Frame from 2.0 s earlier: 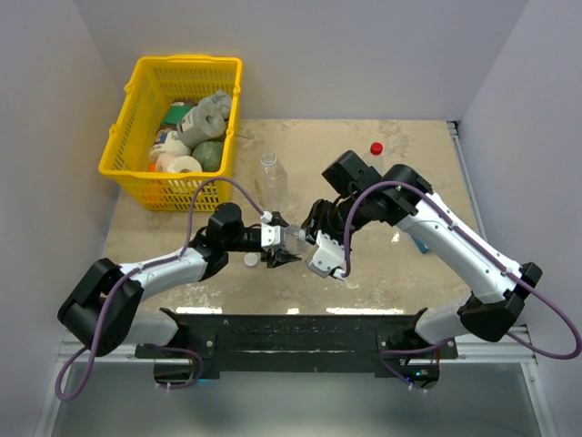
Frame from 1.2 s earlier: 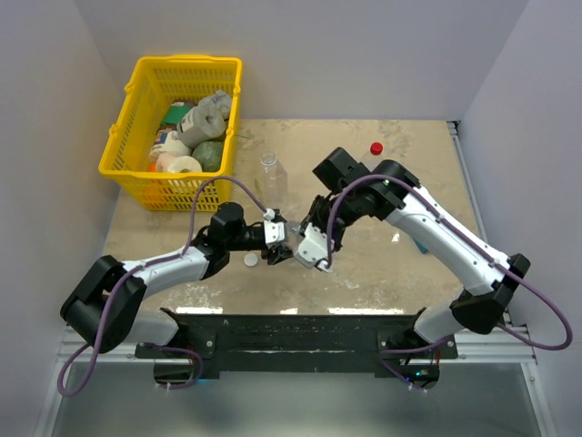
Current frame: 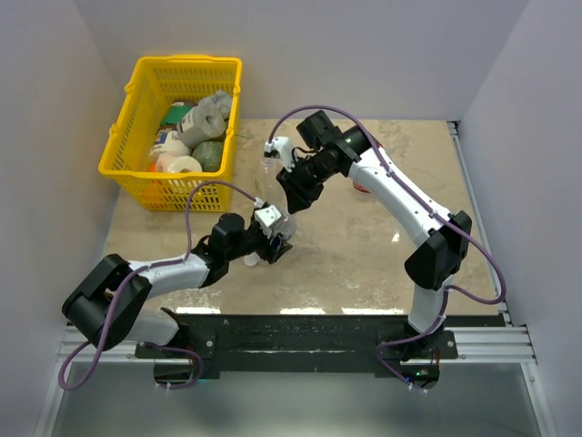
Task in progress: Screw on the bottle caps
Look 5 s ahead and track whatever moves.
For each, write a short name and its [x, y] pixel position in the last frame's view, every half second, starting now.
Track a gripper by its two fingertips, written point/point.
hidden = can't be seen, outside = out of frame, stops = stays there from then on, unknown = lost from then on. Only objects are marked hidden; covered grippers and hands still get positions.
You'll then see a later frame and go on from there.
small labelled water bottle: [282, 228] [276, 217] [287, 224] [293, 238] [294, 242] [293, 240] [291, 237] [286, 227] [281, 213] [286, 217] [294, 237]
small printed bottle cap: hidden hidden [294, 207] [306, 228] [306, 239] hidden hidden [295, 212] [286, 193] [289, 191] hidden
robot's left gripper: [278, 227]/[291, 243] [282, 213]/[296, 228] [292, 223]/[301, 243] [304, 234]/[303, 257] [303, 236]/[301, 260] [303, 237]/[301, 260] [295, 229]/[297, 252] [282, 219]/[293, 239] [274, 210]/[289, 227] [290, 223]/[298, 243] [302, 231]/[300, 254]
robot's right gripper: [290, 212]/[294, 206] [291, 226]/[301, 202] [331, 222]/[331, 185] [326, 233]/[308, 215] [319, 245]/[303, 234] [315, 243]/[304, 236] [307, 233]/[300, 226] [297, 216]/[299, 209] [287, 210]/[298, 193] [336, 232]/[329, 197] [320, 242]/[305, 222]

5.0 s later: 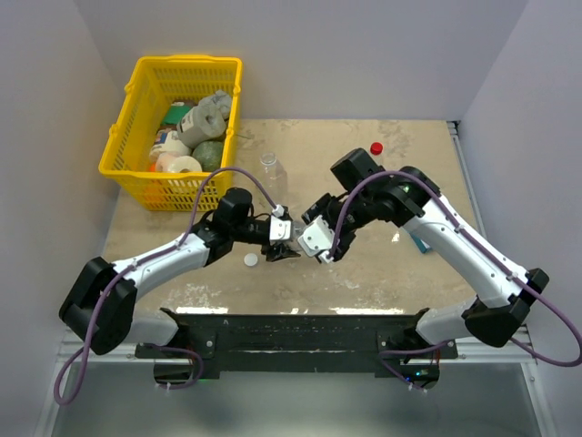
small labelled water bottle: [294, 237] [296, 240] [296, 240] [293, 234] [292, 229] [298, 226] [327, 219] [364, 215] stops
small printed bottle cap: hidden [309, 237] [310, 238] hidden hidden hidden hidden hidden hidden [375, 198] [375, 198]
robot's left gripper: [302, 230]/[301, 254] [302, 235]/[299, 259] [303, 235]/[300, 258] [294, 228]/[298, 250] [296, 222]/[301, 244] [296, 223]/[301, 245] [281, 212]/[295, 241] [277, 215]/[293, 243] [276, 218]/[292, 245] [275, 217]/[291, 245] [247, 216]/[267, 244]
robot's right gripper: [321, 242]/[306, 222] [320, 241]/[307, 228] [316, 241]/[308, 234] [301, 224]/[299, 220] [302, 225]/[299, 210] [297, 221]/[296, 215] [333, 211]/[334, 202] [367, 207]/[369, 200] [364, 211]/[371, 196] [359, 208]/[374, 180] [283, 173]/[300, 143]

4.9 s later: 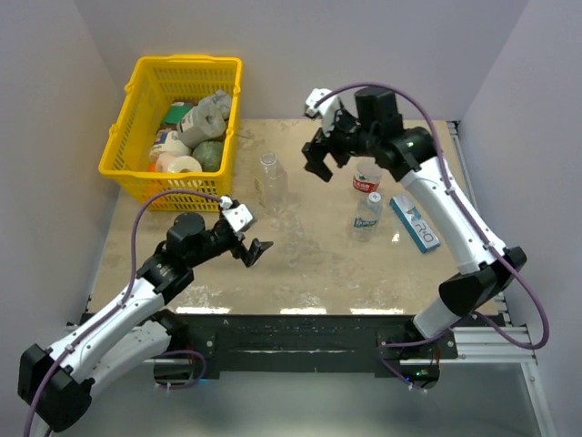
large clear plastic bottle: [271, 183] [271, 183] [270, 185] [280, 197] [295, 218] [295, 218] [293, 220] [294, 220] [293, 223] [266, 214] [208, 184]
robot's left gripper: [253, 213]/[272, 242] [232, 210]/[255, 237] [234, 209]/[257, 236] [248, 207]/[266, 236] [272, 210]/[280, 244] [284, 203]/[291, 236] [294, 206]/[296, 240] [301, 206]/[302, 240] [301, 212]/[301, 243] [264, 209]/[276, 237] [189, 186]/[218, 202]
robot's right gripper: [305, 167]/[323, 137] [259, 172]/[279, 149] [259, 160]/[265, 153] [278, 182]/[280, 170] [292, 212]/[289, 199] [291, 214]/[287, 201] [290, 214]/[286, 201] [286, 209]/[283, 196] [287, 209]/[286, 196] [297, 191]/[306, 151] [289, 239]/[281, 220]

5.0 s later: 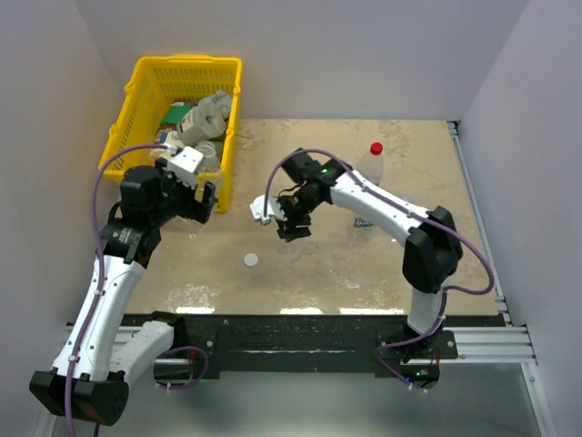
large clear plastic bottle: [202, 181] [180, 162] [184, 165] [186, 166] [188, 168] [194, 175] [203, 186] [256, 222] [277, 240] stops
robot's left gripper: [185, 182]/[215, 197] [166, 163]/[199, 169] [170, 166]/[202, 173] [172, 168]/[204, 175] [175, 169]/[206, 176] [175, 171]/[206, 178] [191, 182]/[218, 194] [258, 215]/[269, 241] [278, 229]/[283, 258] stops
robot's right gripper: [286, 241]/[277, 223] [265, 271]/[247, 260] [258, 263]/[240, 254] [264, 265]/[250, 259] [264, 266]/[250, 260] [264, 268]/[249, 262] [266, 265]/[255, 260] [314, 209]/[305, 196] [300, 222]/[291, 208] [299, 233]/[289, 221] [299, 234]/[289, 223]

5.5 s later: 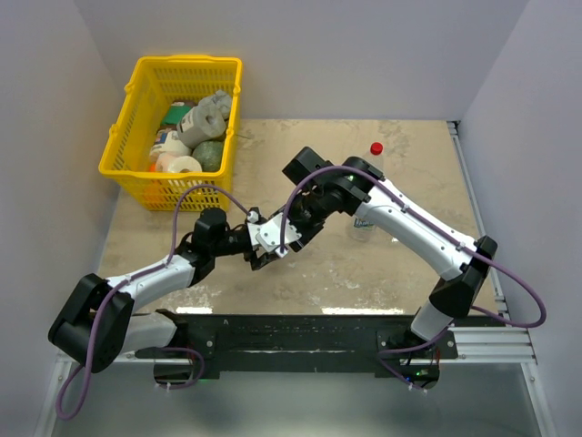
large clear plastic bottle: [276, 240] [276, 240] [271, 234] [269, 227] [271, 229] [273, 235] [276, 241] [277, 242] [278, 242] [277, 240] [273, 233]
white bottle cap: hidden hidden hidden hidden hidden hidden [296, 232] hidden hidden hidden [290, 217]
robot's left gripper: [275, 225]/[282, 255] [274, 224]/[281, 253] [271, 221]/[280, 250] [262, 214]/[275, 241] [260, 212]/[274, 238] [269, 217]/[280, 245] [277, 231]/[281, 261] [279, 231]/[281, 262] [279, 231]/[280, 262] [279, 230]/[280, 261] [264, 221]/[276, 248]
robot's right gripper: [294, 235]/[284, 223] [293, 231]/[284, 219] [292, 228]/[285, 215] [289, 215]/[291, 204] [286, 213]/[292, 205] [283, 183]/[294, 150] [319, 236]/[298, 206] [312, 236]/[291, 221] [311, 242]/[291, 232] [307, 241]/[294, 235] [291, 226]/[287, 214]

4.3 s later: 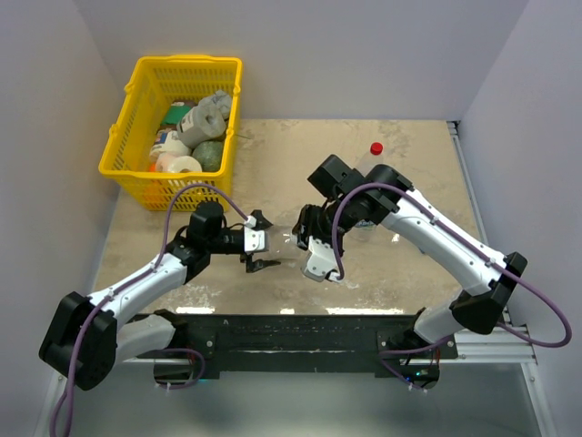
large clear plastic bottle: [278, 242] [274, 236] [270, 227] [270, 222] [284, 229] [286, 235] [286, 237] [287, 237] [284, 234] [280, 228] [278, 217]
white bottle cap: hidden hidden [288, 211] [288, 205] [305, 218] [309, 230] [309, 233] [308, 234] hidden hidden hidden
robot's left gripper: [279, 230]/[280, 261] [270, 228]/[277, 257] [263, 218]/[276, 245] [256, 207]/[273, 232] [279, 217]/[286, 247] [284, 225]/[283, 257] [285, 225]/[284, 256] [286, 225]/[285, 256] [285, 226]/[285, 257] [274, 219]/[284, 247] [268, 207]/[284, 231]
robot's right gripper: [308, 241]/[294, 234] [294, 233]/[284, 222] [293, 224]/[295, 214] [287, 185]/[297, 170] [339, 247]/[323, 221] [322, 236]/[304, 220] [324, 240]/[307, 228] [317, 241]/[303, 232] [314, 238]/[304, 232] [293, 223]/[287, 213] [289, 181]/[293, 165]

